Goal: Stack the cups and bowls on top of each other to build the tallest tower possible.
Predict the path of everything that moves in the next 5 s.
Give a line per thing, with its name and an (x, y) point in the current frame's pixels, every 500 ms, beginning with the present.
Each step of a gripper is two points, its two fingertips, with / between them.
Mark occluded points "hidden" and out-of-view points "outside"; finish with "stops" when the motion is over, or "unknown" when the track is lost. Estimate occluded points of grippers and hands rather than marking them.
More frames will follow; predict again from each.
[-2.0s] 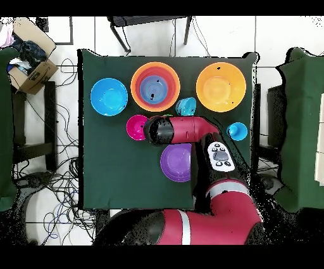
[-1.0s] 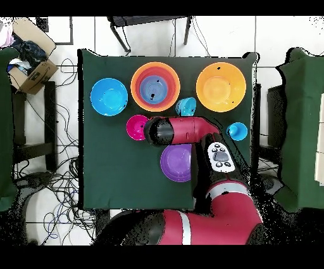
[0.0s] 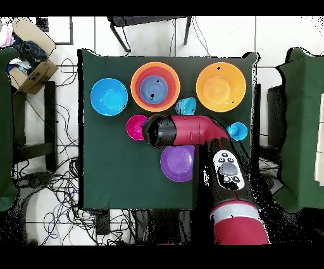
small green cup: hidden hidden hidden (160, 99) (155, 84) (153, 80) (153, 81) (153, 82) (153, 82) stops
gripper: (167, 127)/(167, 127) (167, 124)/(167, 124) (162, 114)/(162, 114) (152, 95)/(152, 95) (144, 77)/(144, 77) (142, 72)/(142, 72) (143, 77)/(143, 77) (143, 78)/(143, 78) (143, 77)/(143, 77) (143, 74)/(143, 74) (144, 74)/(144, 74)

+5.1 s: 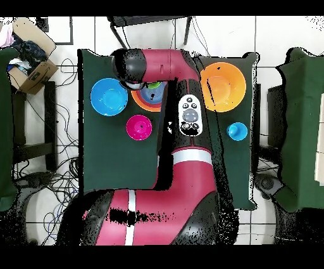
small green cup: (153, 80) (151, 82) (152, 85) (154, 87) (154, 91) (153, 93) (152, 93) stops
gripper: (144, 74)/(144, 74) (143, 77)/(143, 77) (144, 78)/(144, 78) (146, 82)/(146, 82) (146, 86)/(147, 87) (141, 86)/(151, 89) (141, 86)/(151, 90) (141, 83)/(151, 86) (143, 75)/(153, 79) (149, 75)/(159, 79) (149, 83)/(159, 87)

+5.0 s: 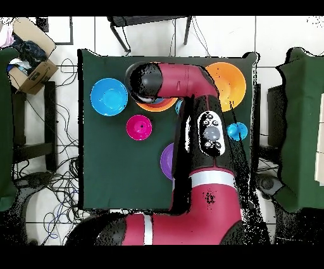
gripper: (149, 82)/(159, 86) (145, 82)/(155, 86) (138, 86)/(148, 89) (136, 94)/(146, 97) (134, 102)/(144, 105) (127, 105)/(137, 108) (127, 103)/(137, 107) (128, 104)/(137, 109) (124, 113)/(133, 117) (121, 117)/(129, 122) (120, 119)/(128, 124)

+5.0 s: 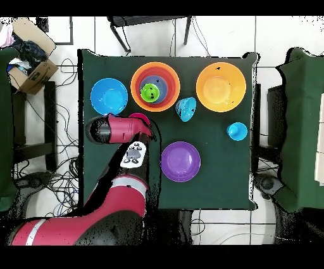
bright blue bowl: (109, 97) (109, 97) (109, 97) (109, 97) (109, 98) (109, 101) (107, 93) (107, 89) stops
gripper: (120, 120)/(128, 124) (119, 119)/(127, 124) (117, 117)/(126, 122) (119, 113)/(127, 119) (118, 116)/(125, 122) (117, 119)/(123, 126) (118, 119)/(124, 126) (119, 117)/(125, 124) (114, 114)/(120, 121) (109, 107)/(116, 115) (111, 105)/(117, 112)

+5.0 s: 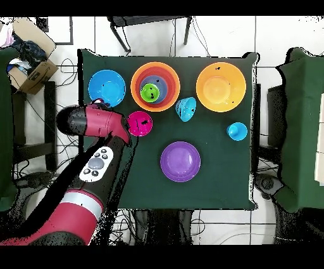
gripper: (110, 105)/(117, 112) (111, 108)/(117, 115) (112, 107)/(118, 114) (111, 94)/(117, 103) (107, 88)/(113, 98) (102, 92)/(108, 102) (100, 95)/(107, 104) (105, 100)/(112, 109) (108, 104)/(114, 112) (111, 106)/(116, 114) (114, 109)/(119, 117)

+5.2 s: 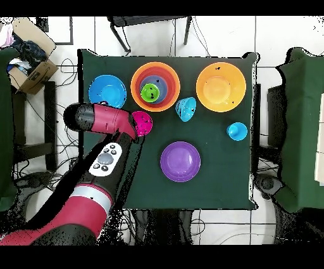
bright blue bowl: (107, 93) (108, 94) (108, 94) (108, 94) (108, 94) (108, 94) (107, 93) (105, 92) (97, 91) (88, 90) (88, 83)
gripper: (114, 110)/(120, 117) (114, 110)/(120, 117) (115, 108)/(120, 115) (115, 103)/(121, 111) (117, 103)/(122, 111) (116, 103)/(122, 111) (116, 107)/(116, 107) (116, 107)/(116, 107) (110, 103)/(110, 103) (102, 104)/(102, 104) (101, 100)/(101, 100)

